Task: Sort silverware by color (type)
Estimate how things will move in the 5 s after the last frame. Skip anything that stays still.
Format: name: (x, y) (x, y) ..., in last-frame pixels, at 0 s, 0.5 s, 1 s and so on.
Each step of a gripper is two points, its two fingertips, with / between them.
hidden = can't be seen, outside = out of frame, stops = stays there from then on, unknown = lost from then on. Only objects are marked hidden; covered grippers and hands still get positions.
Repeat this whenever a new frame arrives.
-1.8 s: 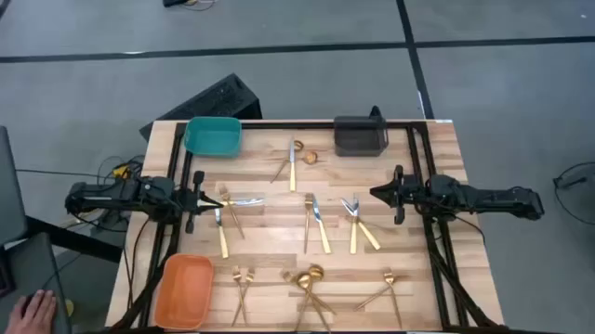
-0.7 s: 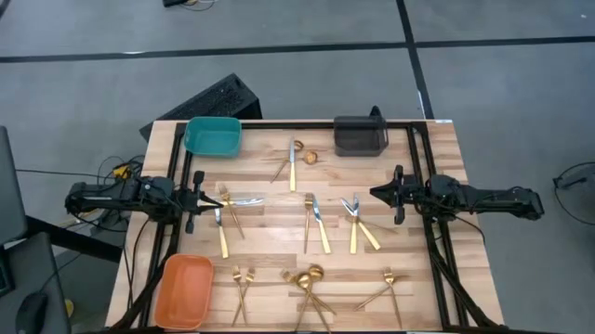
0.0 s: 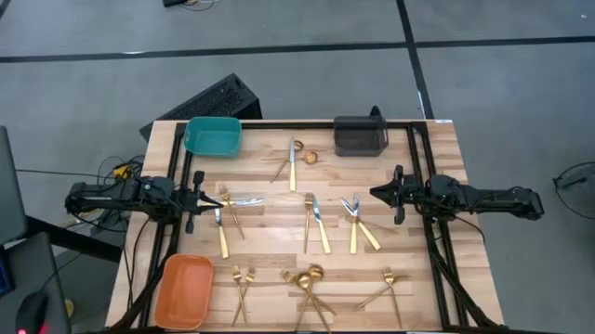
gold fork: (368, 224) (368, 224) (368, 224) (368, 224) (368, 224) (368, 224) (368, 224) (368, 224) (368, 224) (369, 218) (365, 190)
robot's left gripper: (224, 207)/(224, 207) (224, 207)/(224, 207) (224, 207)/(224, 207) (224, 195)/(224, 195) (225, 187)/(225, 187) (235, 190)/(235, 190) (235, 188)/(235, 188) (229, 172)/(232, 176) (224, 163)/(228, 169) stops
robot's right gripper: (370, 193)/(370, 190) (370, 193)/(370, 191) (371, 187)/(371, 185) (373, 178)/(374, 175) (372, 172)/(373, 171) (365, 180)/(366, 179) (358, 183)/(363, 178) (362, 211)/(365, 204) (372, 230)/(375, 224) (372, 221)/(372, 220) (364, 192)/(364, 192)

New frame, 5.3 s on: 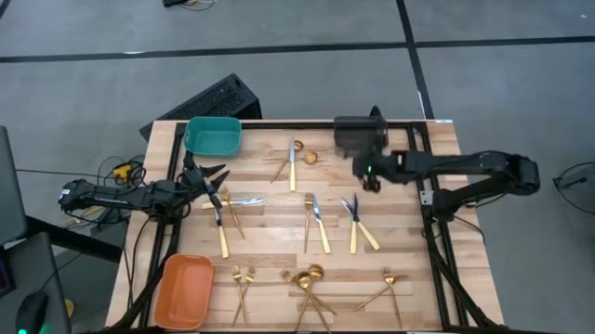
gold fork: (359, 159) (361, 127) (358, 138) (356, 147) (356, 147) (356, 147) (356, 147) (356, 147) hidden hidden hidden
robot's left gripper: (226, 167)/(230, 172) (228, 171)/(231, 175) (231, 175)/(234, 179) (237, 176)/(240, 181) (247, 179)/(249, 184) (255, 170)/(259, 177) (272, 157)/(273, 163) (275, 160)/(275, 165) (275, 160)/(275, 164) (270, 152)/(271, 157) (265, 155)/(267, 160)
robot's right gripper: (362, 156)/(362, 155) (364, 131)/(365, 129) (358, 135)/(364, 124) (343, 167)/(347, 158) (344, 187)/(350, 180) (347, 190)/(352, 183) (347, 198)/(353, 191) (347, 195)/(353, 188) (326, 173)/(332, 170) (309, 165)/(315, 162) (325, 165)/(330, 161)

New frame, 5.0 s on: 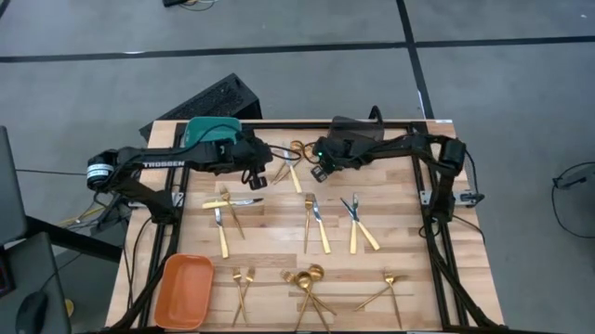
robot's left gripper: (265, 155)/(267, 160) (264, 155)/(266, 160) (265, 157)/(266, 162) (265, 159)/(267, 164) (263, 162)/(266, 167) (263, 168)/(265, 173) stops
robot's right gripper: (325, 165)/(330, 161) (360, 167)/(366, 164) (359, 161)/(364, 158) (315, 143)/(319, 138) (310, 144)/(313, 139) (311, 149)/(314, 144) (320, 150)/(323, 146) (306, 149)/(312, 141) (310, 150)/(315, 144) (309, 155)/(311, 152) (315, 160)/(316, 157)

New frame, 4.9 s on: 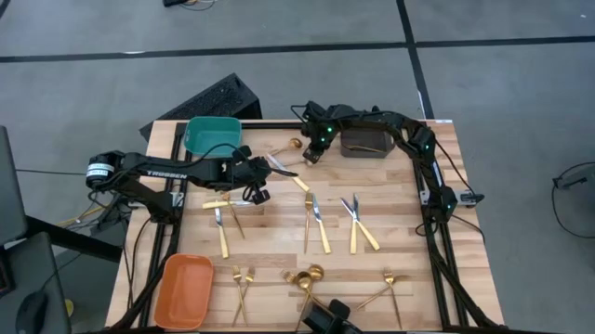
gold-handled knife: (289, 173) (289, 173) (287, 189) stops
gold spoon: (295, 163) (295, 163) (295, 163) (295, 163) hidden hidden (243, 141) (227, 120) (225, 124) (221, 130) (218, 139)
robot's left gripper: (265, 170)/(267, 174) (265, 170)/(267, 174) (268, 167)/(270, 172) (289, 164)/(290, 170) (283, 171)/(285, 182) (277, 179)/(277, 180) (238, 132)/(239, 132) (226, 120)/(227, 121) (222, 131)/(222, 131) (212, 137)/(213, 137) (213, 141)/(213, 141)
robot's right gripper: (314, 157)/(314, 157) (317, 170)/(320, 165) (322, 161)/(322, 160) (316, 154)/(316, 153) (301, 175)/(302, 174) (300, 176)/(300, 174) (296, 186)/(299, 176) (302, 198)/(305, 188) (304, 198)/(307, 188) (304, 195)/(307, 184) (312, 192)/(315, 182)

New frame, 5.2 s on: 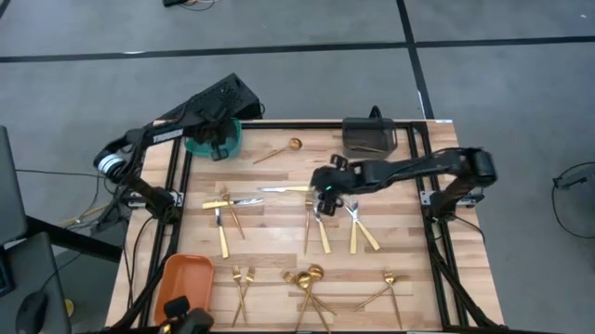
robot's left gripper: (217, 136)/(217, 138) (217, 116)/(221, 122) (255, 154)/(256, 157) (266, 187)/(267, 191) (272, 216)/(273, 220) (287, 208)/(288, 212) (279, 209)/(280, 213) (270, 237)/(270, 241) (268, 240)/(268, 244) (269, 230)/(270, 235) (271, 223)/(272, 227)
robot's right gripper: (317, 192)/(320, 182) (340, 195)/(345, 188) (342, 211)/(345, 204) (328, 223)/(330, 217) (325, 210)/(328, 204) (350, 205)/(354, 200) (364, 213)/(368, 208) (345, 250)/(347, 244) (359, 255)/(362, 249) (395, 287)/(399, 282) (391, 295)/(396, 291)

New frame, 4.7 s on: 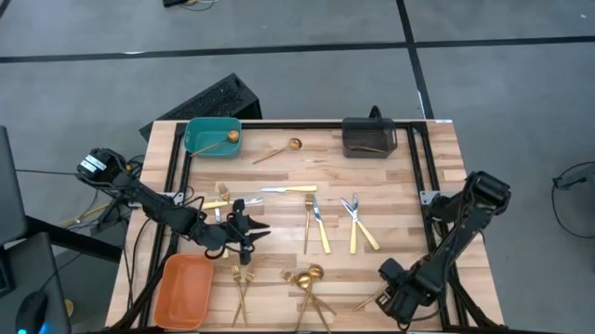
gold fork: hidden hidden (360, 253) (333, 240) (306, 226) (279, 217) (242, 230) (203, 264) (197, 271) (199, 281) (195, 286)
robot's left gripper: (270, 228)/(271, 232) (271, 220)/(272, 224) (275, 214)/(276, 220) (278, 211)/(280, 223) (291, 209)/(293, 222) (293, 217)/(293, 218) (234, 230)/(234, 230) (203, 277)/(203, 277) (196, 278)/(196, 279) (192, 264)/(198, 272) (222, 233)/(228, 242)
robot's right gripper: (395, 293)/(400, 289) (391, 292)/(393, 289) (354, 248)/(355, 247) (302, 214)/(303, 213) (287, 214)/(287, 213) (287, 217)/(287, 214) (296, 216)/(299, 202) (301, 220)/(305, 206) (301, 218)/(305, 205) (310, 227)/(315, 214) (321, 234)/(326, 221)

